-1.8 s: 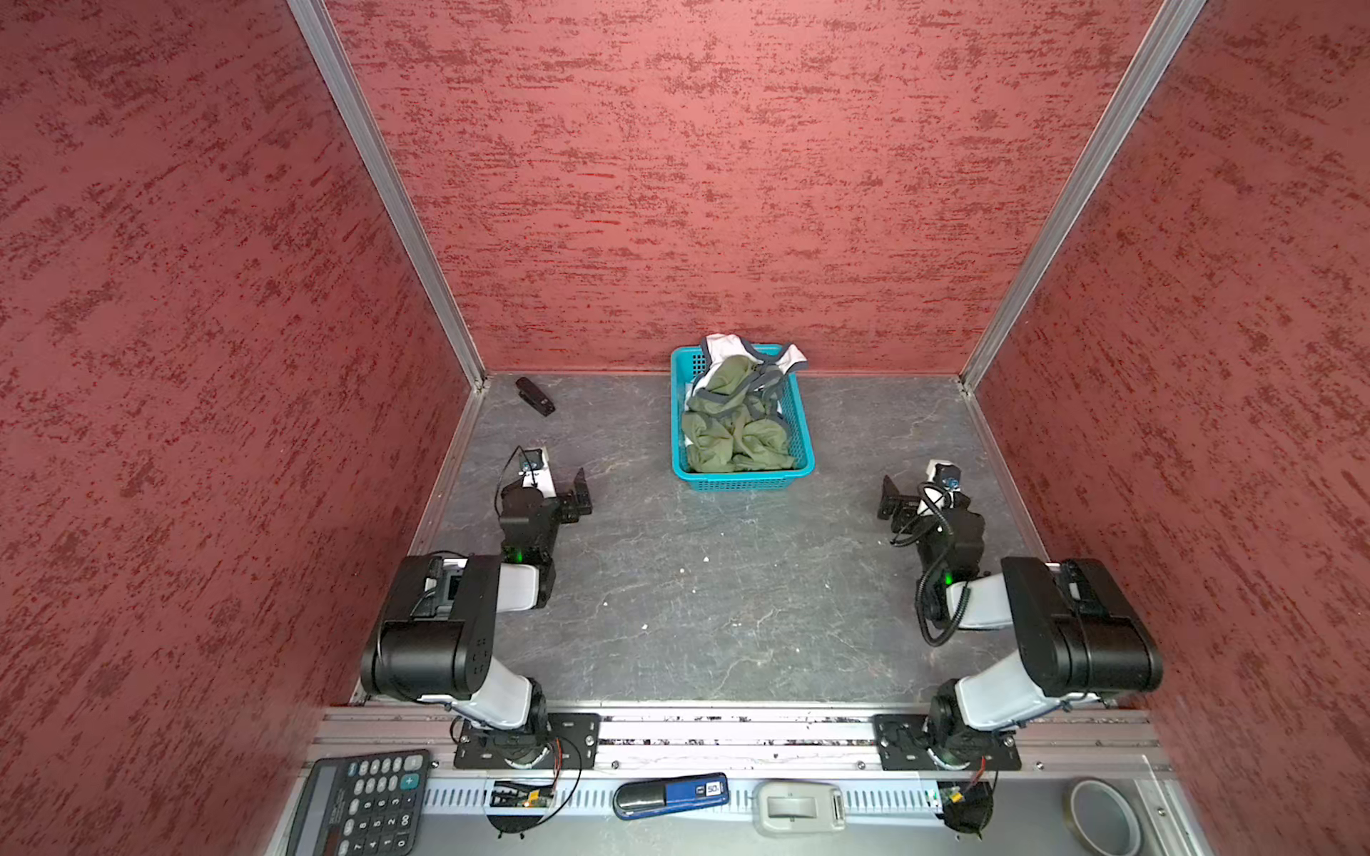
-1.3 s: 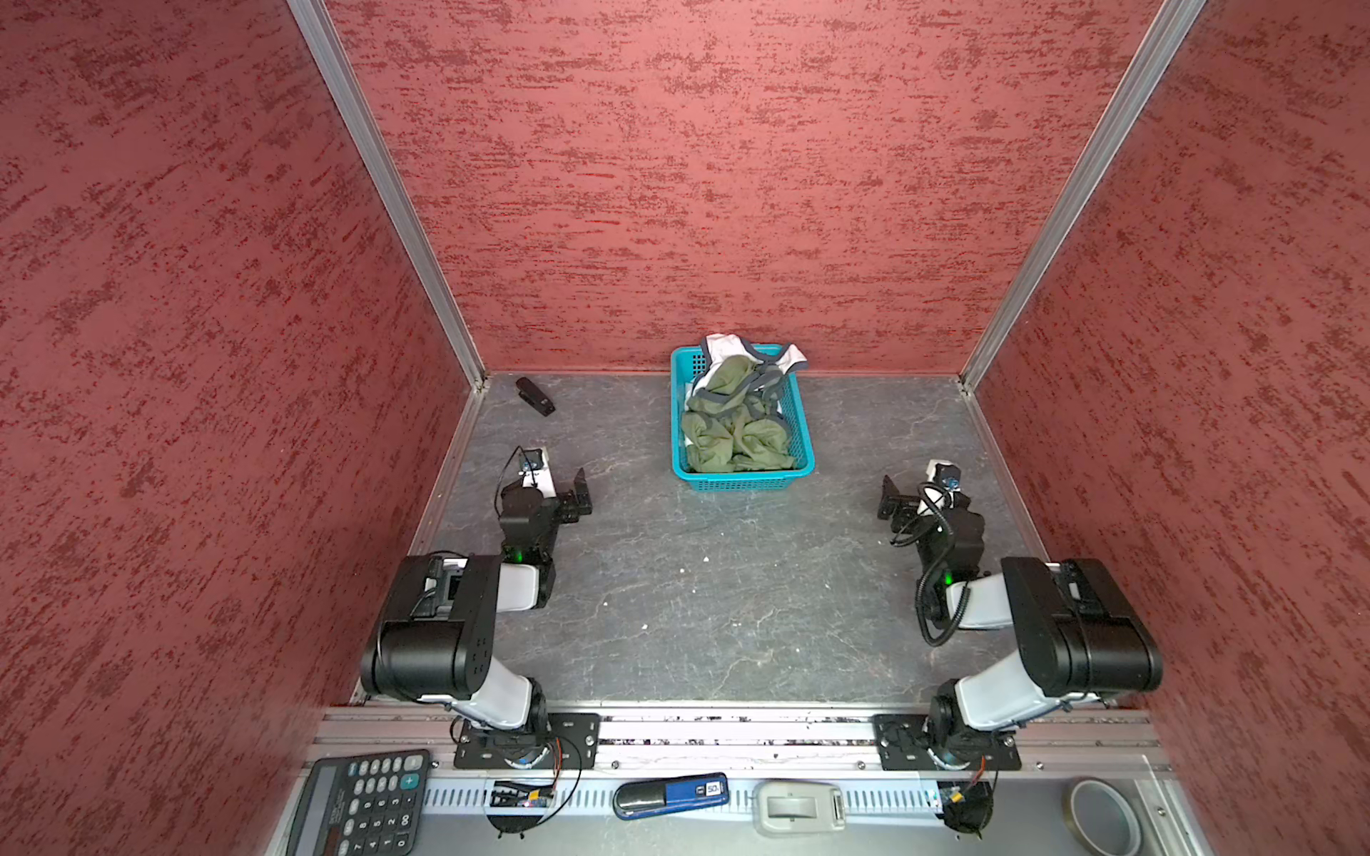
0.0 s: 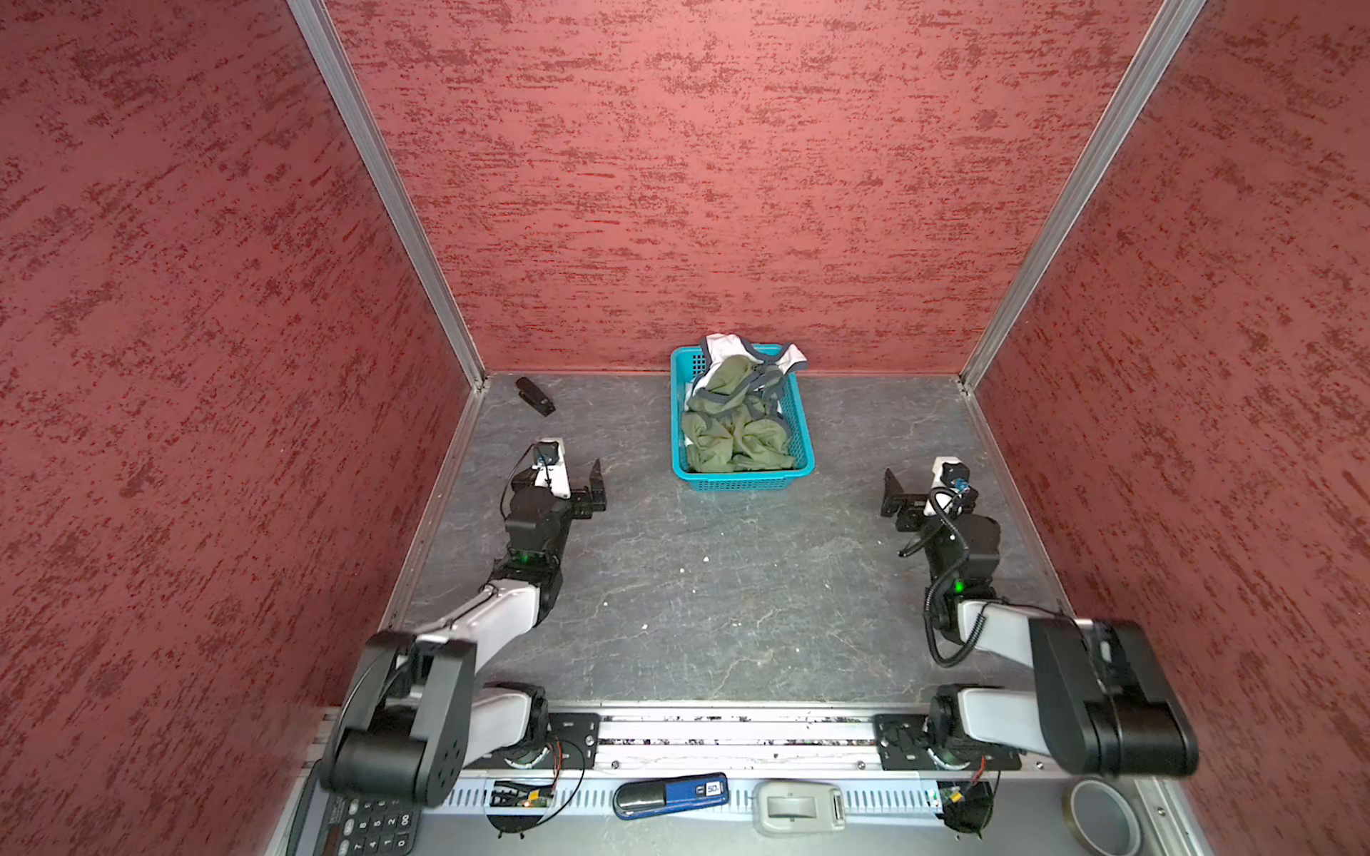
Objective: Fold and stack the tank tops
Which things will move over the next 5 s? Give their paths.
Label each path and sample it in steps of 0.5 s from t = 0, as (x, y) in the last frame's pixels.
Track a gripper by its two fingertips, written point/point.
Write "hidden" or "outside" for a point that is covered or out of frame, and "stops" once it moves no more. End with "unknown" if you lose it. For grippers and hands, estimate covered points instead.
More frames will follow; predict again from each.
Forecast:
teal plastic basket: (741, 415) (741, 415) (741, 415) (741, 415) (741, 415) (789, 420) (881, 430) (921, 436) stops
green tank top: (736, 422) (736, 422) (736, 422) (736, 422) (738, 420) (794, 422) (883, 433) (917, 443) (894, 418) (857, 373) (773, 422)
white tank top: (743, 396) (743, 396) (743, 396) (743, 396) (743, 396) (786, 402) (882, 413) (927, 417) stops
robot's left gripper: (544, 462)/(597, 462) (524, 464)/(575, 444) (592, 514)/(638, 503) (592, 521)/(642, 517) (592, 521)/(641, 516) (588, 520)/(638, 515) (588, 521)/(638, 516) (589, 524)/(639, 518) (591, 523)/(641, 518) (590, 523)/(640, 518) (570, 515)/(622, 506)
robot's right gripper: (887, 471)/(939, 471) (925, 413)/(971, 422) (810, 407)/(850, 414) (716, 431)/(758, 432) (725, 441)/(736, 440) (804, 448)/(807, 448) (909, 465)/(912, 467) (923, 426)/(927, 427) (943, 375)/(949, 377) (914, 280)/(917, 282) (723, 372)/(725, 371)

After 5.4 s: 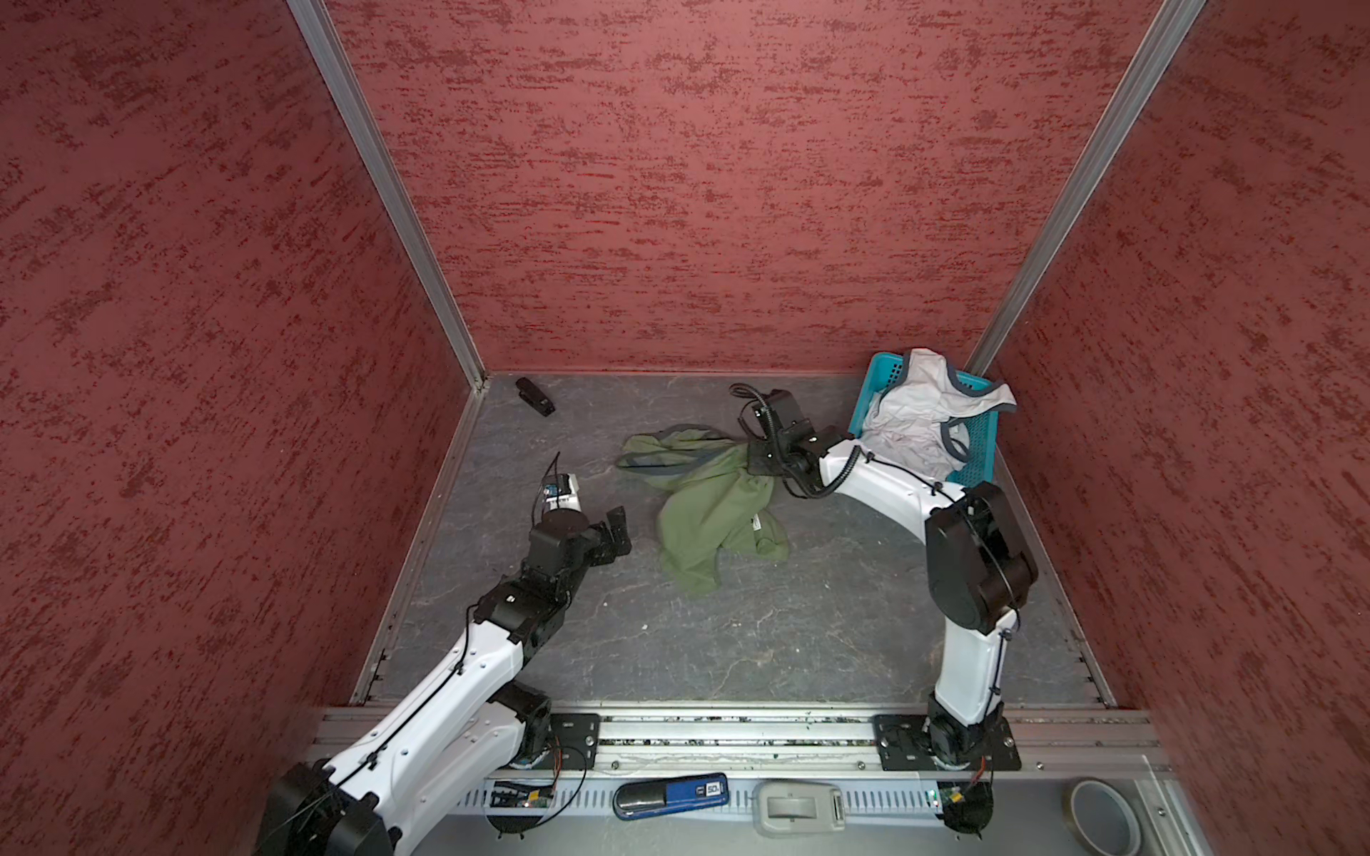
teal plastic basket: (921, 437) (936, 438) (952, 439) stops
green tank top: (709, 501) (752, 502) (796, 503) (736, 527) (716, 536) (716, 540) (717, 541) (717, 541) (702, 540) (680, 524) (661, 520)
robot's left gripper: (570, 520)/(622, 511) (572, 523)/(623, 514) (575, 524)/(626, 516) (569, 520)/(622, 510) (592, 525)/(642, 520) (674, 505)/(717, 509) (729, 513)/(751, 519) (704, 488)/(705, 488) (625, 483)/(626, 483) (572, 479)/(573, 479) (513, 418)/(515, 418)
robot's right gripper: (763, 456)/(765, 457) (846, 469)/(848, 470) (869, 471)/(872, 472) (727, 442)/(729, 441) (760, 500)/(805, 489) (786, 555)/(829, 555) (786, 592)/(822, 598) (758, 608)/(785, 608) (723, 618)/(742, 613) (761, 573)/(761, 573) (878, 436)/(879, 436)

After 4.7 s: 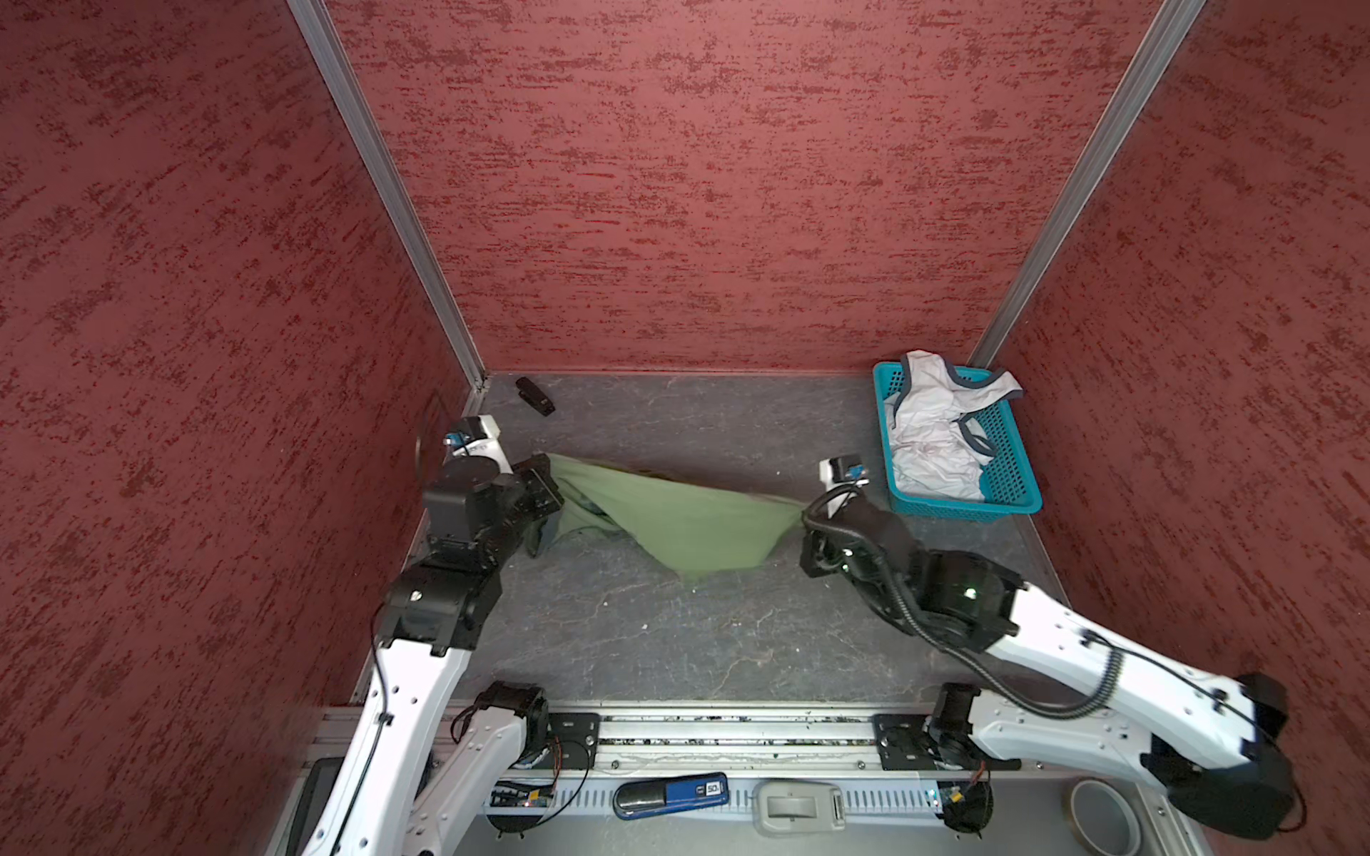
green tank top: (672, 514) (653, 524) (687, 473) (721, 421) (724, 471) (723, 486) (721, 486) (716, 487) (700, 491) (688, 496) (689, 507)
robot's left gripper: (543, 458)/(545, 458) (548, 427)/(549, 427) (589, 352)/(590, 351) (589, 360)/(590, 360) (589, 550)/(623, 532) (550, 498)/(578, 477) (560, 498)/(579, 485) (551, 508)/(552, 507) (528, 565)/(529, 564) (514, 556)/(514, 555) (508, 592)/(517, 576)
robot's right gripper: (803, 517)/(804, 516) (865, 444)/(866, 444) (865, 349)/(866, 349) (882, 353)/(883, 353) (843, 543)/(880, 549) (827, 499)/(862, 507) (820, 514)/(855, 523) (819, 521)/(855, 529) (803, 507)/(840, 514) (818, 527)/(851, 532) (836, 554)/(866, 561)

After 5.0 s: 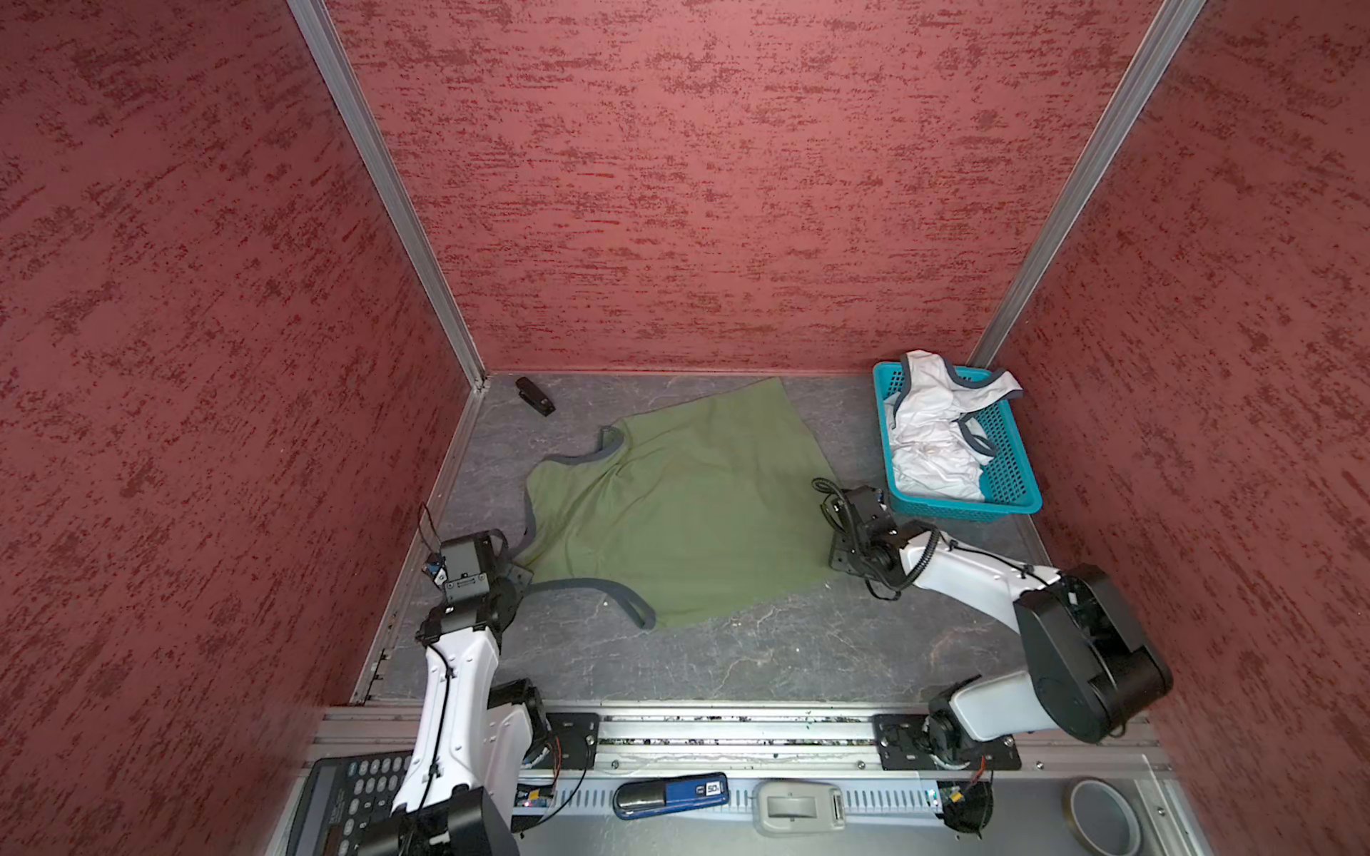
green tank top: (689, 507) (689, 507) (689, 507) (685, 505) (680, 504) (679, 503) (679, 503) (679, 501) (699, 471) (720, 441) (736, 400)
robot's left gripper: (508, 592)/(517, 576) (566, 576)/(598, 551) (633, 629)/(659, 620) (652, 613)/(662, 610) (608, 590)/(609, 590) (608, 596)/(609, 596) (607, 600)/(608, 600) (602, 587)/(604, 586) (579, 454)/(580, 454) (572, 361)/(574, 360) (579, 251)/(580, 250)
robot's right gripper: (836, 554)/(866, 561) (841, 523)/(877, 533) (848, 532)/(884, 543) (848, 538)/(883, 548) (845, 542)/(876, 551) (844, 589)/(868, 596) (842, 587)/(855, 590) (843, 564)/(844, 564) (900, 433)/(901, 433) (955, 351)/(956, 351) (917, 245)/(918, 245)

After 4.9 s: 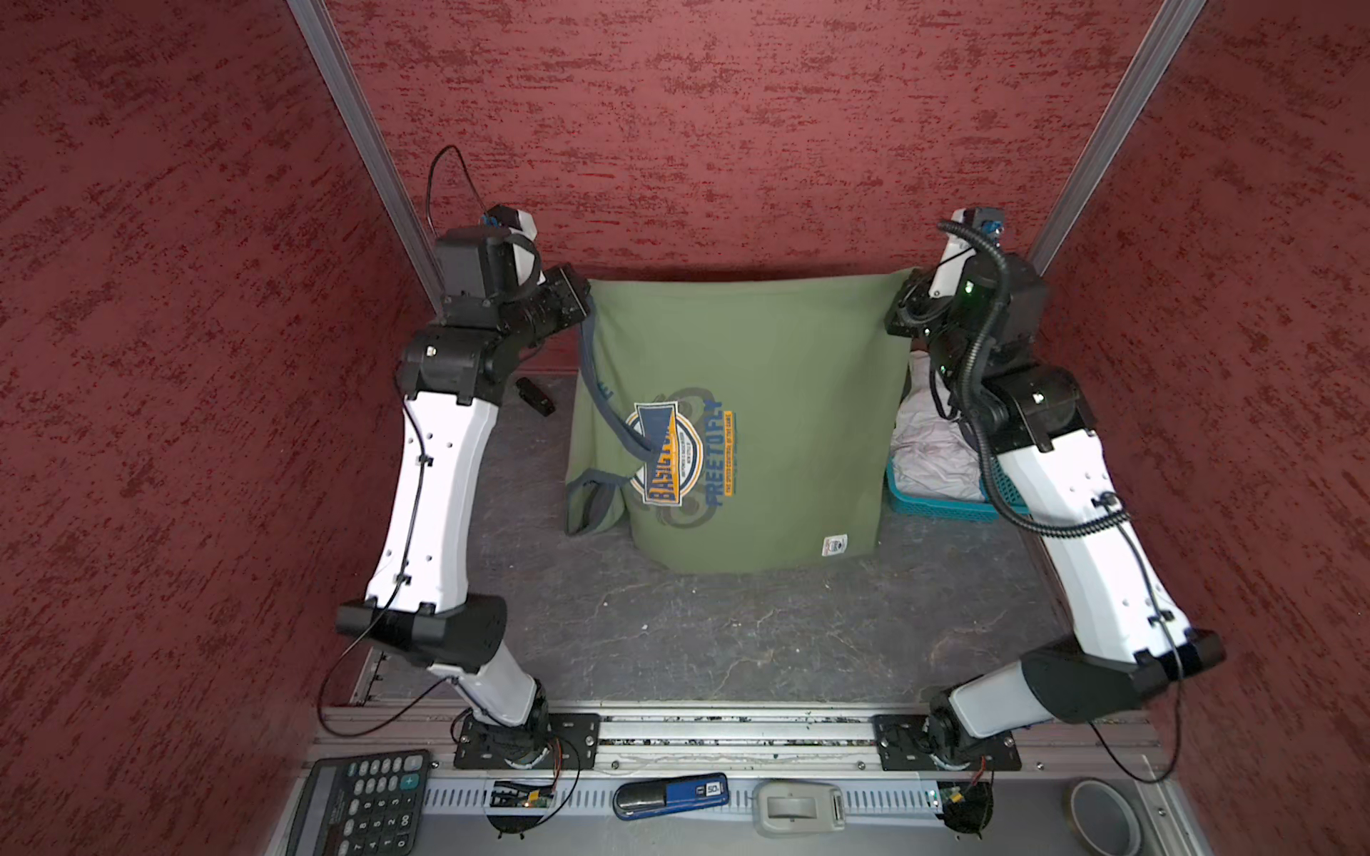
green tank top: (736, 417) (734, 332) (700, 492) (709, 509) (709, 509) (709, 507) (706, 499) (704, 501) (704, 501) (704, 503) (689, 527)
robot's left gripper: (582, 283)/(583, 282) (580, 306)/(581, 306) (627, 582)/(648, 572) (550, 572)/(579, 549) (551, 604)/(572, 583) (555, 579)/(557, 576) (502, 557)/(527, 540) (517, 587)/(547, 558) (578, 544)/(607, 525) (636, 566)/(668, 553) (616, 600)/(650, 582)
robot's right gripper: (918, 273)/(919, 273) (897, 298)/(898, 298) (868, 539)/(869, 539) (889, 550)/(890, 551) (889, 549)/(890, 549) (895, 549)/(896, 550) (888, 553)/(889, 553) (890, 553)/(891, 553) (877, 529)/(911, 545) (806, 538)/(839, 545) (820, 575)/(852, 586)

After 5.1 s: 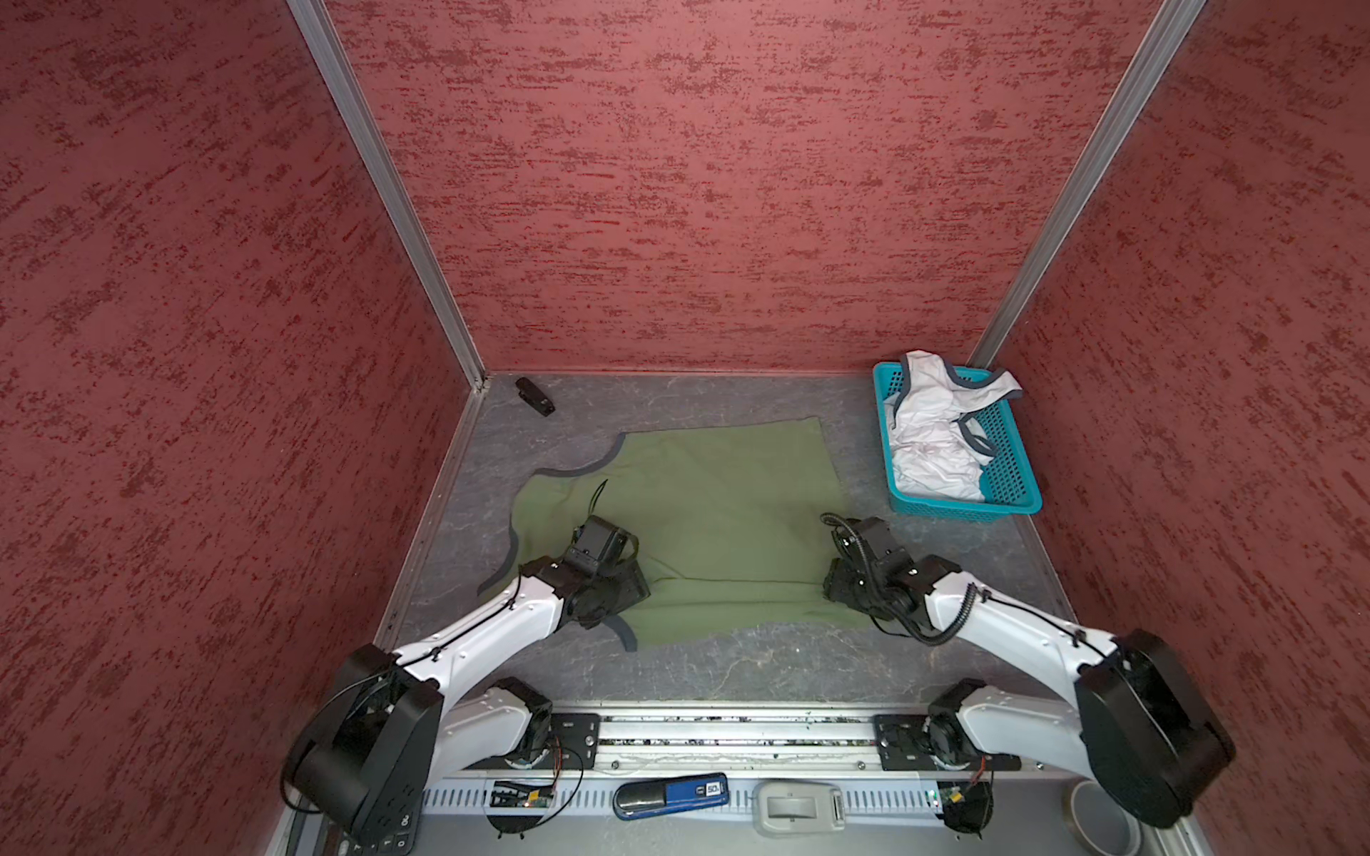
robot's left gripper: (610, 606)/(645, 587) (635, 606)/(673, 597) (608, 649)/(639, 639) (627, 643)/(637, 640) (626, 633)/(626, 633) (597, 670)/(598, 670) (589, 601)/(622, 583) (624, 566)/(661, 549) (620, 558)/(662, 537) (523, 486)/(551, 458) (548, 495)/(560, 485)
robot's right gripper: (824, 585)/(857, 597) (829, 559)/(861, 570) (868, 589)/(900, 604) (871, 592)/(881, 597) (876, 595)/(877, 595) (872, 622)/(872, 623) (855, 570)/(886, 586) (769, 504)/(796, 511) (784, 500)/(809, 509) (797, 496)/(821, 506) (797, 497)/(821, 506)

